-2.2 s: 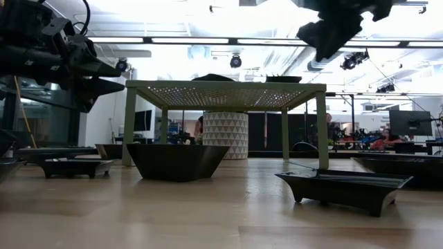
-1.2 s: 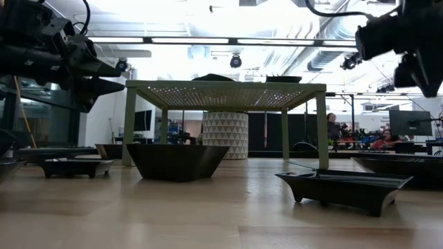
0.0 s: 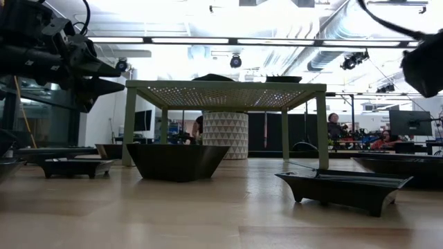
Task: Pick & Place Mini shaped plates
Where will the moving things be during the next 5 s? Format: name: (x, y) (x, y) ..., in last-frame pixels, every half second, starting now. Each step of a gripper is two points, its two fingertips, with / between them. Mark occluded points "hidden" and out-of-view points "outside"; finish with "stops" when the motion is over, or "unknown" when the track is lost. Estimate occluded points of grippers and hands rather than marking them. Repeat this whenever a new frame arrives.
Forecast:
black teardrop-shaped mini plate: hidden hidden hidden hidden hidden hidden (411, 7) (356, 19) (287, 14) (238, 17) (216, 28)
robot's left gripper: (122, 89)/(119, 77) (122, 89)/(119, 77) (122, 89)/(119, 77) (122, 89)/(119, 77) (122, 89)/(119, 77) (122, 89)/(119, 77) (124, 94)/(124, 84) (126, 91)/(127, 80) (129, 72)/(130, 58) (145, 32)/(148, 21) (174, 31)/(181, 21)
robot's right gripper: outside outside outside outside outside outside outside (358, 18)/(358, 18) (295, 10)/(295, 10) (245, 17)/(245, 17) (234, 29)/(234, 29)

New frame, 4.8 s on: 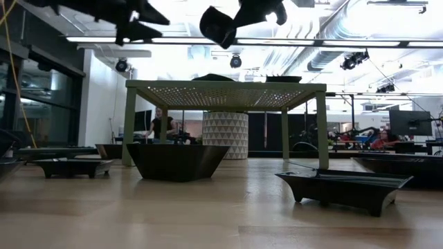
black teardrop-shaped mini plate: (218, 27) (213, 29) (208, 31) (211, 31) (209, 30) (207, 32) (207, 33) (206, 34) (205, 34) (204, 33) (201, 31)
robot's left gripper: (163, 34)/(170, 22) (181, 33)/(190, 26) (187, 36)/(197, 30) (185, 37)/(196, 31) (183, 35)/(195, 29) (187, 37)/(197, 33) (189, 36)/(195, 33) (190, 35)/(193, 34) (192, 35)/(192, 35) (191, 35)/(191, 35) (186, 35)/(186, 35)
robot's right gripper: (234, 26)/(234, 26) (230, 25)/(230, 25) (223, 28)/(223, 28) (226, 28)/(226, 28) (225, 28)/(225, 28) (223, 29)/(223, 29) (222, 30)/(222, 30) (222, 31)/(222, 31) (221, 31)/(221, 31) (218, 30)/(222, 30) (241, 18)/(250, 19)

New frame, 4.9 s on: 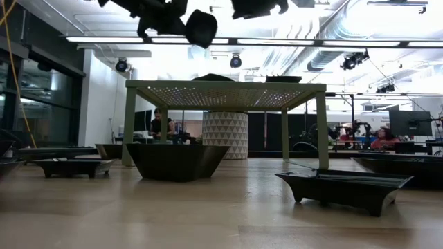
black teardrop-shaped mini plate: (201, 28) (201, 43) (200, 57) (199, 69) (202, 73) (206, 75) (206, 75) (196, 78) stops
black domed mini plate: (213, 79) (213, 79) (213, 79) (213, 79) (213, 79) (211, 79) (209, 79) (202, 78) stops
robot's left gripper: (187, 33)/(187, 33) (173, 33)/(173, 33) (182, 59)/(182, 59) (181, 71)/(181, 71) (180, 77)/(180, 77) (188, 75)/(188, 75) (182, 77)/(182, 77) (174, 81)/(174, 80) (177, 79)/(177, 79) (175, 81)/(180, 78) (167, 60)/(173, 57)
robot's right gripper: (233, 18)/(242, 18) (269, 18)/(277, 19) (292, 23)/(298, 24) (312, 24)/(317, 26) (316, 25)/(321, 26) (317, 26)/(321, 27) (318, 26)/(322, 27) stops

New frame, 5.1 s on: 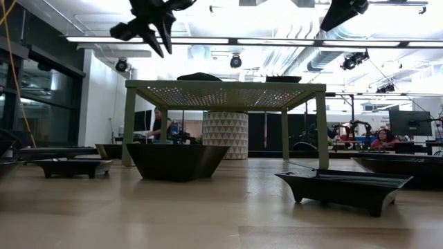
robot's left gripper: (161, 58)/(167, 55) (135, 81)/(141, 79) (118, 113)/(127, 111) (108, 137)/(117, 136) (107, 141)/(116, 140) (105, 146)/(114, 144) (108, 144)/(115, 142) (108, 143)/(112, 142) (104, 146)/(108, 145) stops
robot's right gripper: (321, 30)/(325, 31) (327, 26)/(331, 28) stops

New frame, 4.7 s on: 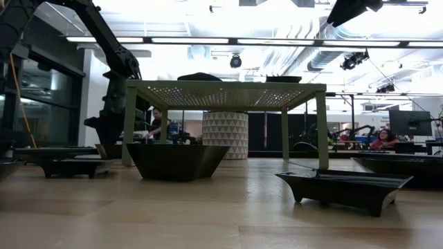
black square mini dish: (113, 151) (112, 150) (112, 148) (118, 122) (140, 77) (175, 42) (186, 32) (198, 22) (207, 14) (209, 14) (212, 15)
robot's left gripper: (105, 147)/(110, 146) (108, 147)/(108, 147) (104, 144)/(104, 144) (112, 115)/(112, 115) (130, 76)/(130, 76) (165, 42)/(165, 42) (176, 14)/(176, 14) (188, 15)/(188, 15) (195, 14)/(195, 14) (197, 14)/(197, 14) (200, 14)/(200, 14)
robot's right gripper: (328, 24)/(333, 27) (328, 24)/(333, 27) (328, 23)/(332, 26) (326, 22)/(331, 25) (321, 18)/(326, 22) (290, 17)/(295, 22) (252, 5)/(258, 8) (227, 1)/(234, 4) (221, 2)/(229, 5) (219, 4)/(226, 7) (224, 6)/(224, 6)

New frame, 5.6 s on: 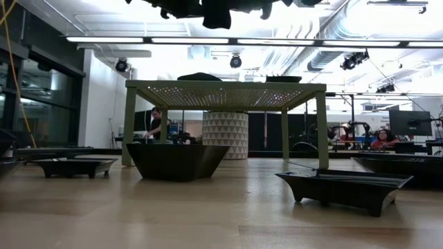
black square mini dish: (217, 15) (223, 19) (232, 23) (250, 32) (262, 42) (251, 49) (243, 57) (243, 64) (244, 71) (242, 76) (242, 84)
robot's left gripper: (204, 14)/(207, 13) (191, 6)/(197, 6) (169, 5)/(174, 4) (170, 32)/(173, 27) (171, 41)/(173, 36) (171, 40)/(173, 35) (171, 41)/(173, 36) stops
robot's right gripper: (224, 6)/(224, 6) (227, 17)/(227, 17) (240, 19)/(240, 19) (258, 28)/(258, 28) (272, 41)/(272, 41) (262, 46)/(262, 46) (257, 59)/(257, 59) (256, 71)/(256, 71) (257, 76)/(257, 76) (254, 82)/(254, 82) (253, 80)/(258, 84)

